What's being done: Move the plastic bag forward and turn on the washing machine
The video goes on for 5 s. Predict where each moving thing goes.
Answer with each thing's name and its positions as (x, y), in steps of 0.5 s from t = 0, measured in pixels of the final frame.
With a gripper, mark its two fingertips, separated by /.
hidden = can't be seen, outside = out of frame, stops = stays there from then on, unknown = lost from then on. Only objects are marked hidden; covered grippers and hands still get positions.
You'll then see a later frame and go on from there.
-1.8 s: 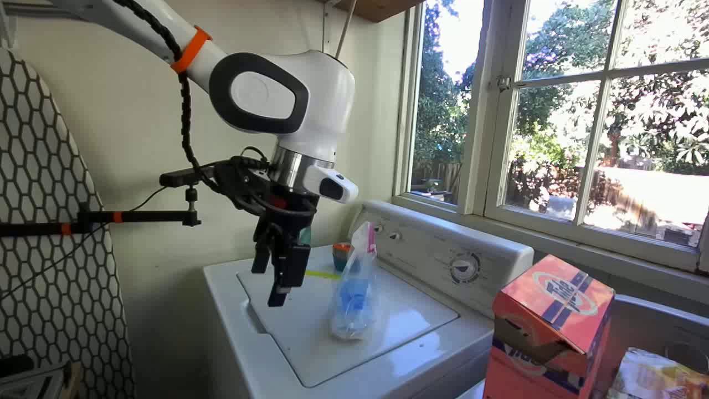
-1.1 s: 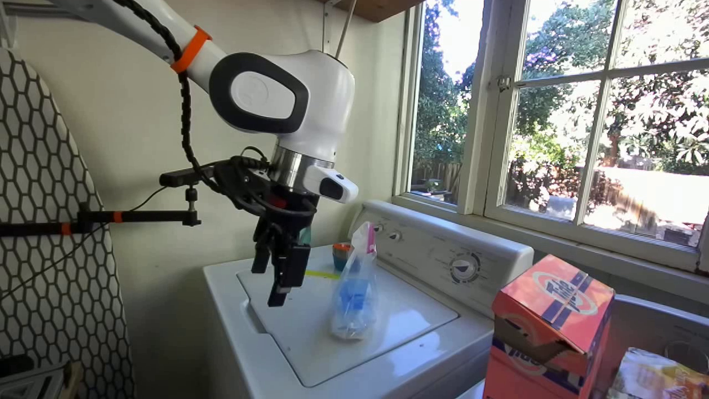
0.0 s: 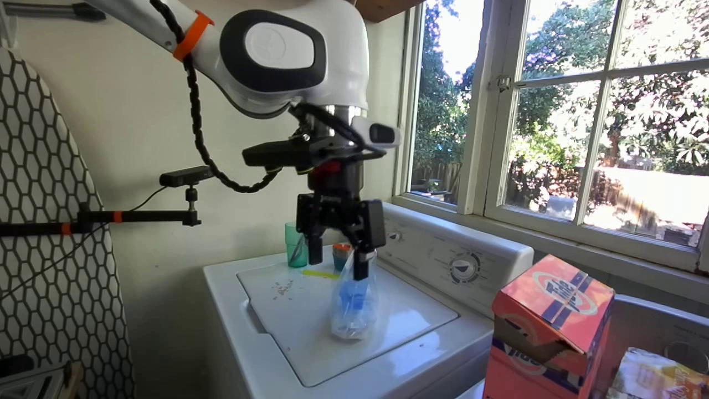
clear plastic zip bag: (356, 289) (356, 289) (356, 289) (356, 289) (356, 289) (356, 290) (356, 290) (359, 290) (403, 275) (442, 252) (455, 250)
gripper: (360, 279)/(317, 264) (408, 214)/(361, 217) (400, 212)/(360, 215) (397, 220)/(358, 222) (386, 237)/(351, 237) (375, 254)/(344, 250) (364, 259)/(353, 257) (362, 259)/(356, 258) (402, 242)/(402, 242) (440, 217)/(440, 217) (453, 222)/(453, 222)

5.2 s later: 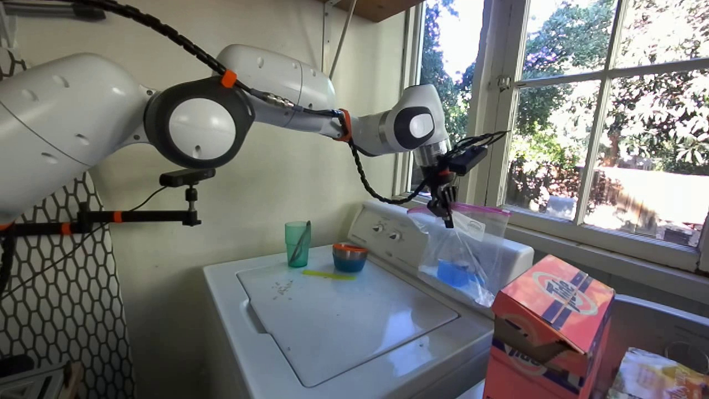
clear plastic zip bag: (460, 253) (455, 268) (453, 274) stops
gripper: (452, 227)/(451, 227) (448, 242)/(448, 242) (447, 240)/(443, 245) (433, 195)/(420, 207) (406, 189)/(385, 202) (391, 224)/(366, 234) (389, 230)/(363, 241) (397, 229)/(371, 243) (417, 247)/(400, 256) (412, 248)/(411, 249) (412, 248)/(412, 248)

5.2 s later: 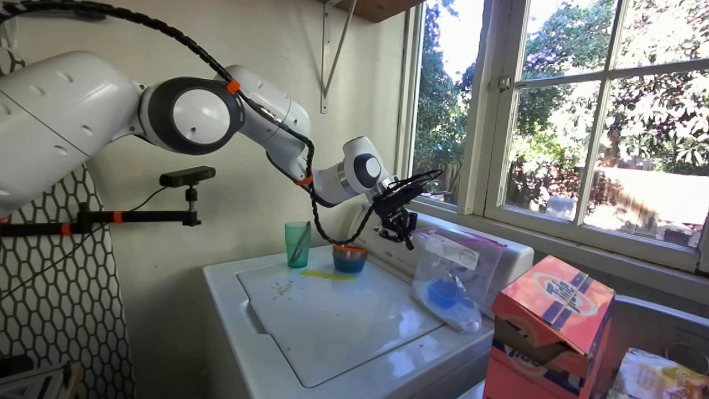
gripper: (412, 248)/(412, 248) (412, 248)/(412, 248) (415, 247)/(414, 247) (421, 250)/(420, 250) (421, 250)/(421, 250) (424, 251)/(423, 251) (426, 253)/(426, 253) (429, 254)/(429, 254) stops

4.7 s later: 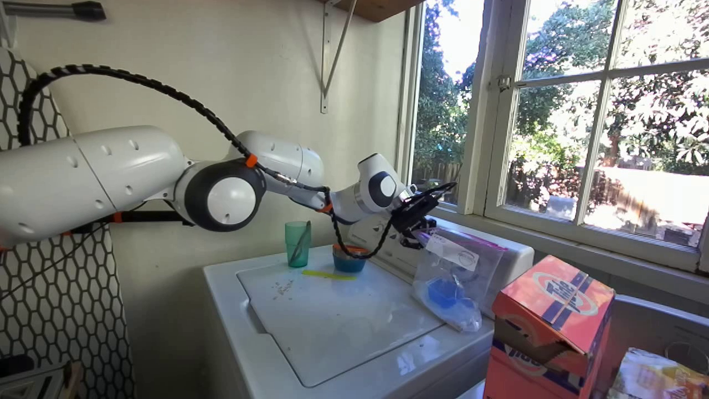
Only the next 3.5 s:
gripper: (434, 253)/(433, 253) (432, 253)/(432, 254) (426, 258)/(426, 258) (423, 257)/(423, 257) (397, 246)/(396, 246) (373, 236)/(373, 236) (352, 242)/(352, 242) (328, 246)/(326, 246)

